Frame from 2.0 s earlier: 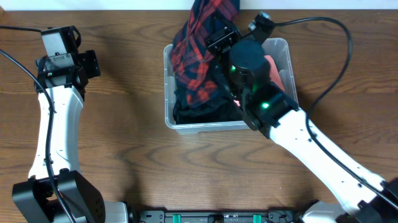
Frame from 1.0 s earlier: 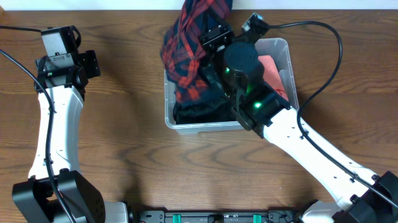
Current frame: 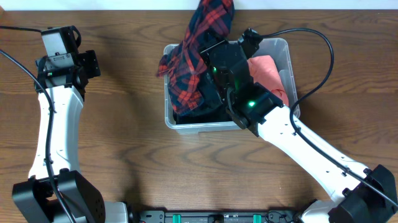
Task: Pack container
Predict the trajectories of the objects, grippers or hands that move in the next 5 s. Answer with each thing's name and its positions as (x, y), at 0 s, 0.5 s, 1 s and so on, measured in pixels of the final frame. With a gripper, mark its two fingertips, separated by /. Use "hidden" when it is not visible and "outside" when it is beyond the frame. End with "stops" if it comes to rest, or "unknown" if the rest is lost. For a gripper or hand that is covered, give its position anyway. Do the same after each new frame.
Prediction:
red and navy plaid shirt: (195, 58) (203, 69) (210, 79) (217, 85) (222, 88) (224, 89) (225, 89) stops
robot's right gripper: (210, 34)/(210, 35) (226, 53)/(226, 53) (243, 71)/(244, 71) (264, 79)/(264, 79) (255, 79)/(287, 85) (249, 72)/(277, 66) (266, 85)/(266, 85) (264, 82)/(264, 82) (230, 43)/(230, 43) (207, 83)/(207, 83) (242, 61)/(275, 47)

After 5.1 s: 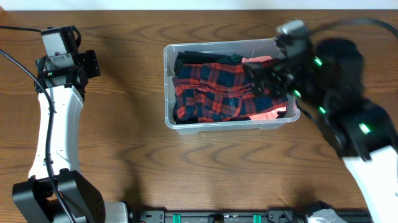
robot's right gripper: (248, 68)/(283, 52) (263, 90)/(301, 71) (267, 80)/(307, 65) (279, 106)/(319, 93) (282, 117)/(320, 108) (286, 121)/(322, 115) (284, 125)/(318, 120) stops

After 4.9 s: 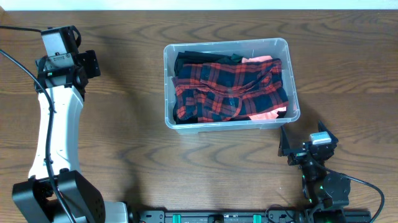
robot's left gripper: (50, 67)/(85, 62) (50, 67)/(85, 62) (52, 73)/(87, 68) (73, 133)/(105, 128) (94, 144)/(124, 139) (106, 148)/(135, 145) (101, 140)/(132, 136) (101, 129)/(134, 128) (105, 126)/(139, 127) stops

